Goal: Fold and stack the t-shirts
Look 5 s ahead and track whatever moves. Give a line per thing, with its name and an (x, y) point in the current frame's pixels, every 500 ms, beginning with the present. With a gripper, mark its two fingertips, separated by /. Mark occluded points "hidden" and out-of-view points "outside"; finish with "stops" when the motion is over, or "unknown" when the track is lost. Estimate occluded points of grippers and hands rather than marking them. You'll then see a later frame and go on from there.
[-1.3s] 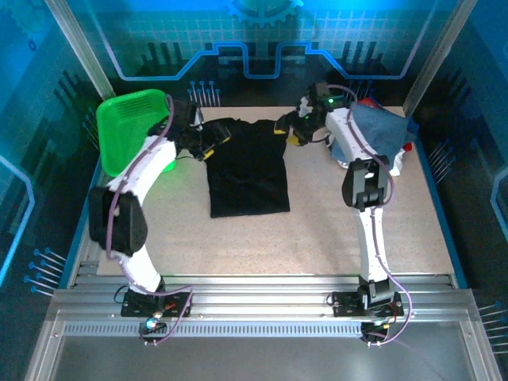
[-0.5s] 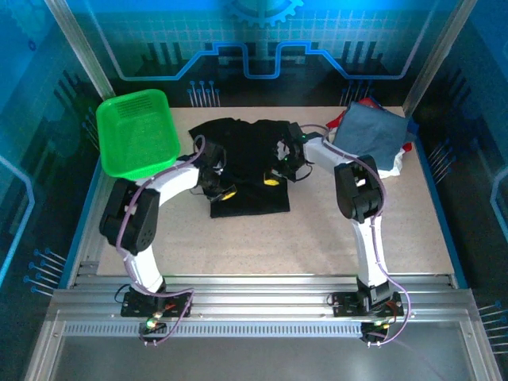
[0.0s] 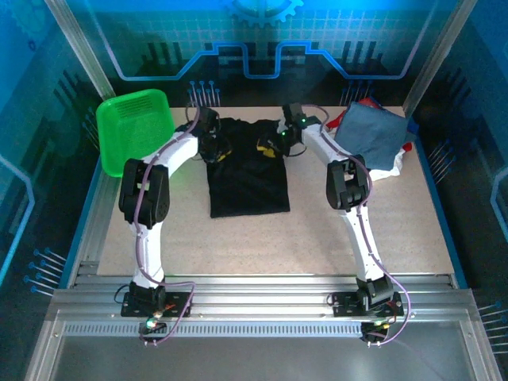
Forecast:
black t-shirt: (245, 165) (245, 165) (245, 165) (245, 165) (246, 167) (262, 193) (262, 193) (262, 194) (264, 191) (265, 198) (267, 200)
robot's left gripper: (224, 155)/(228, 152) (209, 168)/(226, 155) (210, 225)/(226, 212) (215, 223)/(220, 219) (209, 213)/(209, 212) (210, 235)/(214, 232) (212, 255)/(227, 247) (215, 251)/(227, 244) (225, 233)/(226, 233) (219, 235)/(220, 234) (223, 230)/(223, 230)
robot's right gripper: (258, 149)/(264, 153) (276, 157)/(291, 165) (278, 203)/(293, 210) (279, 202)/(281, 203) (282, 202)/(282, 202) (286, 227)/(286, 228) (287, 231)/(287, 231) (288, 235)/(289, 235) (287, 236)/(287, 236) (294, 238)/(295, 238) (298, 250)/(298, 250)

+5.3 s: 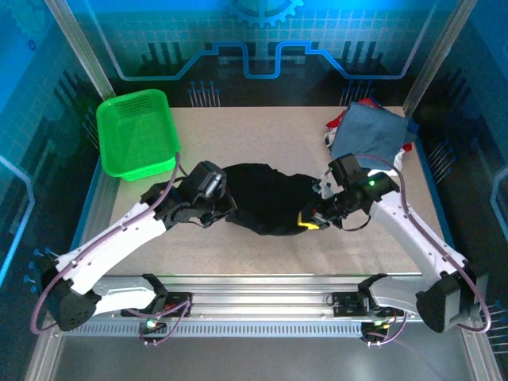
black t-shirt: (269, 198) (271, 197) (272, 195) (273, 194) (273, 194) (271, 194) (273, 177) (277, 157) (310, 110) (336, 98) (366, 109)
robot's left gripper: (231, 208)/(232, 208) (237, 178)/(238, 178) (235, 173)/(241, 169) (210, 150)/(230, 138) (197, 200)/(219, 186) (214, 202)/(235, 189) (221, 200)/(242, 188) (208, 181)/(229, 169) (194, 193)/(216, 179) (191, 195)/(212, 181) (188, 199)/(211, 185)
robot's right gripper: (300, 224)/(300, 224) (308, 197)/(308, 197) (303, 176)/(307, 180) (313, 156)/(334, 166) (301, 189)/(322, 197) (287, 189)/(310, 195) (286, 188)/(290, 189) (295, 145)/(297, 145) (315, 102)/(317, 101) (344, 84)/(346, 84) (392, 101)/(394, 101)

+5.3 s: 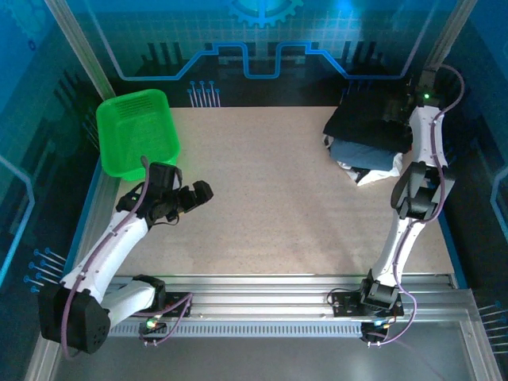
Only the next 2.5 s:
robot's left gripper: (185, 207)/(208, 194) (179, 208)/(203, 194) (147, 208)/(174, 197) (153, 197)/(180, 190) (163, 177)/(190, 176) (161, 179)/(188, 177)
robot's right gripper: (390, 115)/(414, 122) (416, 124)/(443, 139) (353, 190)/(379, 198) (336, 177)/(363, 177) stops

